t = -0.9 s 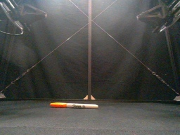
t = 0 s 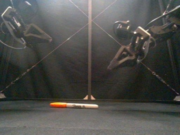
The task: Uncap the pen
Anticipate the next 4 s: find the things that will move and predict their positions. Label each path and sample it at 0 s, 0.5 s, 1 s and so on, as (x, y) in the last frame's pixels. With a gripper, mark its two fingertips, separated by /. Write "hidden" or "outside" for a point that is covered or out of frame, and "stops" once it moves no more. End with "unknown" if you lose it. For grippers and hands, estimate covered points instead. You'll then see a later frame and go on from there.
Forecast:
orange-capped Sharpie marker: (74, 106) (74, 106) (74, 106) (73, 102) (70, 87) (67, 71) (66, 68) stops
robot's left gripper: (45, 40)/(44, 38) (45, 45)/(40, 37) (45, 45)/(40, 36) (46, 45)/(40, 36) (52, 54)/(46, 45) (52, 64)/(47, 56) (51, 68)/(46, 61) (53, 67)/(48, 60) (50, 68)/(47, 64)
robot's right gripper: (106, 63)/(105, 67) (90, 78)/(91, 83) (87, 92)/(88, 95) (89, 91)/(89, 92) (83, 64)/(83, 66) (81, 61)/(81, 63) (80, 60)/(80, 62) (80, 60)/(80, 62) (81, 62)/(81, 64)

